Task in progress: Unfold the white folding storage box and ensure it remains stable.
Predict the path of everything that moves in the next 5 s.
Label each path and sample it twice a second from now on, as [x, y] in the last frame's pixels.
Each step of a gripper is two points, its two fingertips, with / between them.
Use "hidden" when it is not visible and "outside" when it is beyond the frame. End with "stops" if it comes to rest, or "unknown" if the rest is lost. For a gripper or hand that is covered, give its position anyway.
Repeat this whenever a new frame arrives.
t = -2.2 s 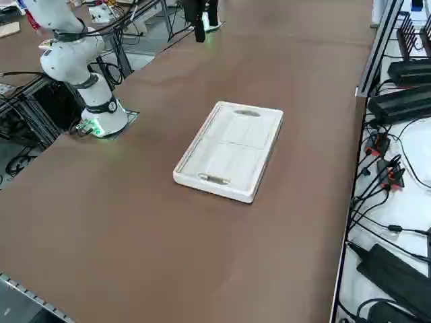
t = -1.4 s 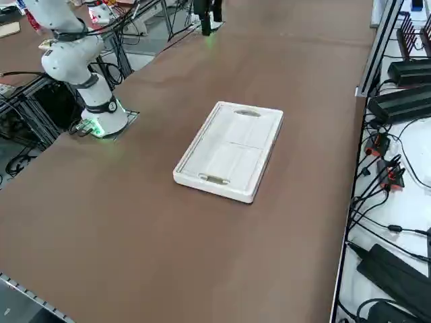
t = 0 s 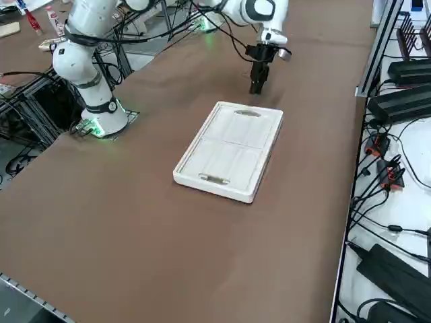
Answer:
white folding storage box: [229, 151] [229, 151] [229, 151] [229, 151] [229, 151] [229, 151] [229, 149] [228, 147] [228, 143] [229, 140] [229, 136]
gripper: [252, 94]/[258, 94] [252, 105]/[257, 107] [248, 107]/[253, 109] [248, 108]/[252, 111] [247, 109]/[251, 112] [248, 110]/[250, 111] [248, 109]/[250, 110] [248, 101]/[249, 103] [248, 92]/[249, 94] [249, 83]/[250, 87] [251, 76]/[251, 81]

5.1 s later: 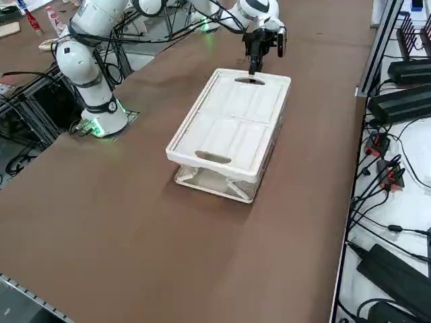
gripper: [251, 75]/[252, 80] [251, 67]/[252, 73] [251, 67]/[252, 73] [250, 66]/[250, 72] [249, 66]/[249, 72] [249, 66]/[249, 72] [248, 65]/[248, 72] [248, 65]/[248, 72] [248, 63]/[247, 72] [248, 59]/[247, 72] [250, 52]/[247, 69]

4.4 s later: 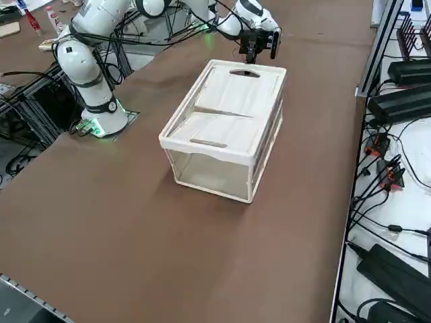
gripper: [248, 60]/[247, 72] [249, 54]/[247, 71] [250, 38]/[248, 54] [250, 35]/[249, 44] [256, 36]/[255, 35] [256, 68]/[256, 68] [250, 82]/[251, 81] [246, 96]/[247, 95] [251, 96]/[251, 96] [253, 96]/[253, 95] [245, 98]/[245, 98]

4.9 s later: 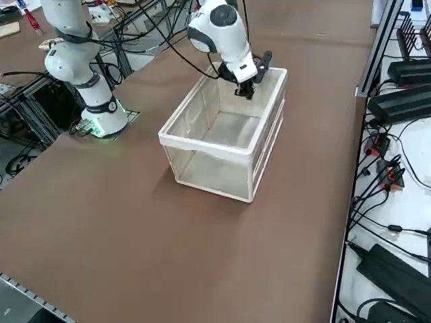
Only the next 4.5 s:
gripper: [250, 97]/[250, 96] [229, 112]/[229, 111] [214, 137]/[214, 136] [205, 162]/[205, 162] [204, 170]/[204, 169] [213, 153]/[213, 152] [222, 94]/[223, 94] [221, 60]/[228, 51] [216, 60]/[228, 45] [215, 54]/[227, 39]

